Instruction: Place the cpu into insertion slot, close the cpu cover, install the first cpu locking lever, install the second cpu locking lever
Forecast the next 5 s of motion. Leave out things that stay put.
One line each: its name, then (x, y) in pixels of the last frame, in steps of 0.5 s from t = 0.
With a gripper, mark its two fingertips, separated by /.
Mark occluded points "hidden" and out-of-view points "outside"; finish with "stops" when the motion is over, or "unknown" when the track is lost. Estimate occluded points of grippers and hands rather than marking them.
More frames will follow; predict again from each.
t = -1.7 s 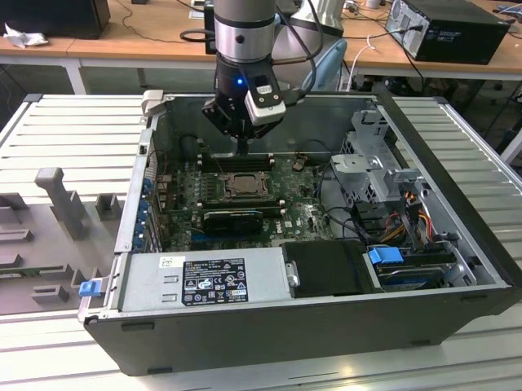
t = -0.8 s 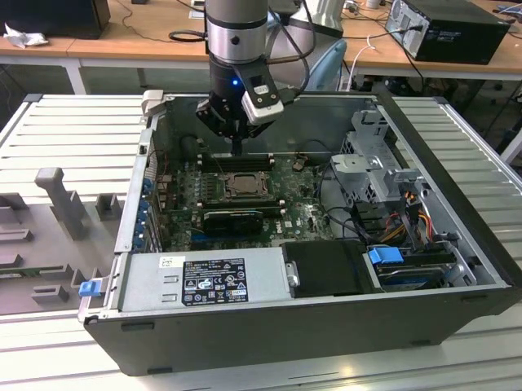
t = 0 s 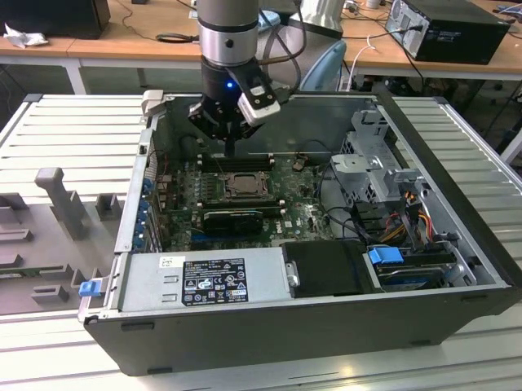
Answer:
first metal cpu locking lever: (219, 165) (219, 165) (219, 165) (219, 165) (219, 165) (219, 165) (220, 164) (222, 164) (224, 164) (232, 165) (241, 166)
gripper: (230, 156)/(230, 156) (217, 157)/(216, 157) (205, 159)/(205, 159) (203, 159)/(203, 159) (202, 156)/(202, 156) (203, 154)/(203, 154) (208, 153)/(208, 153) (214, 153)/(214, 153) (218, 154)/(217, 154) (222, 156)/(222, 156) (225, 157)/(225, 157)

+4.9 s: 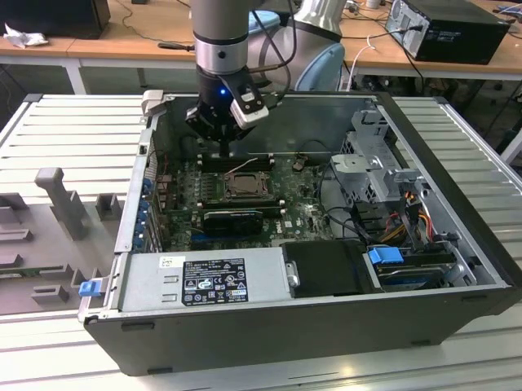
gripper: (225, 156)/(224, 157) (226, 157)/(225, 157) (225, 153)/(225, 153) (226, 154)/(225, 154) (230, 156)/(230, 156) (230, 158)/(230, 158) (231, 158)/(231, 158) (238, 158)/(238, 158) (244, 160)/(244, 160) (247, 161)/(247, 161) (249, 163)/(249, 163)

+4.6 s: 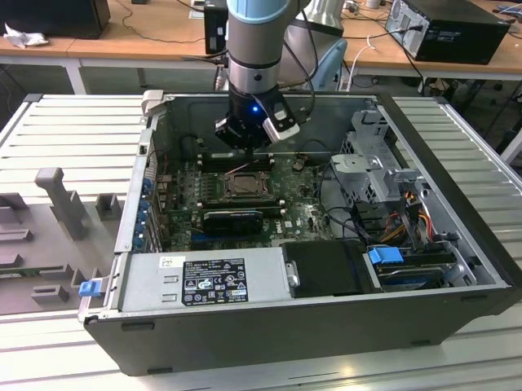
gripper: (248, 161)/(248, 161) (250, 163)/(249, 163) (250, 164)/(250, 164) (251, 165)/(251, 165) (251, 167)/(251, 167) (251, 168)/(251, 168) stops

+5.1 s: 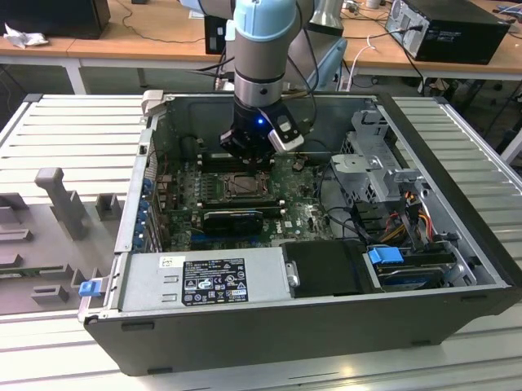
gripper: (252, 172)/(251, 172) (252, 174)/(251, 174) (252, 173)/(252, 173) (252, 171)/(252, 171) (252, 166)/(252, 166) (253, 167)/(252, 167) (253, 168)/(252, 168) (253, 168)/(252, 168) (253, 165)/(253, 165) (253, 157)/(253, 157) (254, 149)/(254, 149)

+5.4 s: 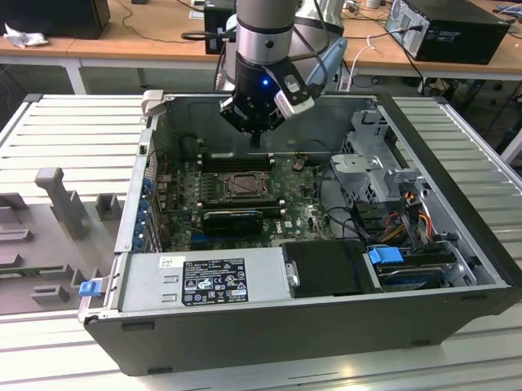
gripper: (254, 147)/(254, 147) (255, 148)/(254, 148) (255, 151)/(255, 151) (255, 153)/(255, 153) (256, 150)/(255, 150) (256, 152)/(256, 152) (257, 158)/(256, 158) (255, 165)/(255, 165) (256, 174)/(255, 174) (255, 178)/(255, 178) (254, 183)/(254, 183)

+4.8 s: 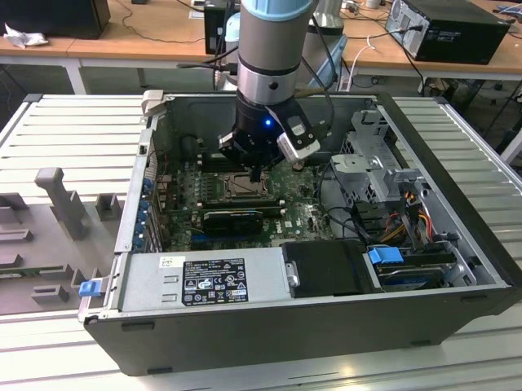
gripper: (255, 181)/(254, 181) (253, 188)/(253, 188) (244, 188)/(244, 188) (242, 192)/(241, 192) (236, 194)/(236, 194) (230, 196)/(230, 196) (227, 197)/(227, 197) (226, 198)/(226, 198) stops

